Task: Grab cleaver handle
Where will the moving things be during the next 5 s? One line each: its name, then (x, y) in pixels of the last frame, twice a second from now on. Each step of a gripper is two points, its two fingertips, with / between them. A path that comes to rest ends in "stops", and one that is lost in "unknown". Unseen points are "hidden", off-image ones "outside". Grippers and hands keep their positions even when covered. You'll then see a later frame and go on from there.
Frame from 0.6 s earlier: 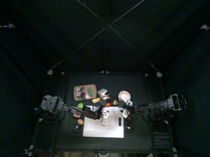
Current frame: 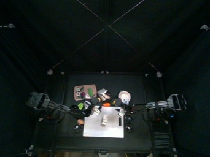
left gripper: (99, 114)/(101, 107) (92, 113)/(98, 107) (86, 112)/(94, 107) (83, 111)/(92, 107) (81, 111)/(90, 107) stops
right gripper: (119, 116)/(116, 109) (118, 115)/(114, 109) (116, 115)/(112, 108) (116, 112)/(111, 107) (116, 110)/(111, 105) (113, 108)/(109, 102) (110, 106)/(107, 99) (109, 104)/(107, 98) (108, 103)/(106, 97) (108, 102)/(106, 95) (107, 101)/(106, 94)

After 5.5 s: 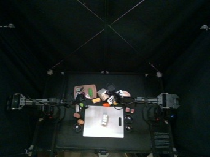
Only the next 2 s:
black-handled cleaver: (106, 94) (106, 94) (107, 95) (109, 97) (111, 99)
right gripper: (107, 100)/(106, 96) (107, 100)/(107, 97) (109, 102)/(108, 99) (112, 105)/(111, 103) (114, 108)/(113, 106)

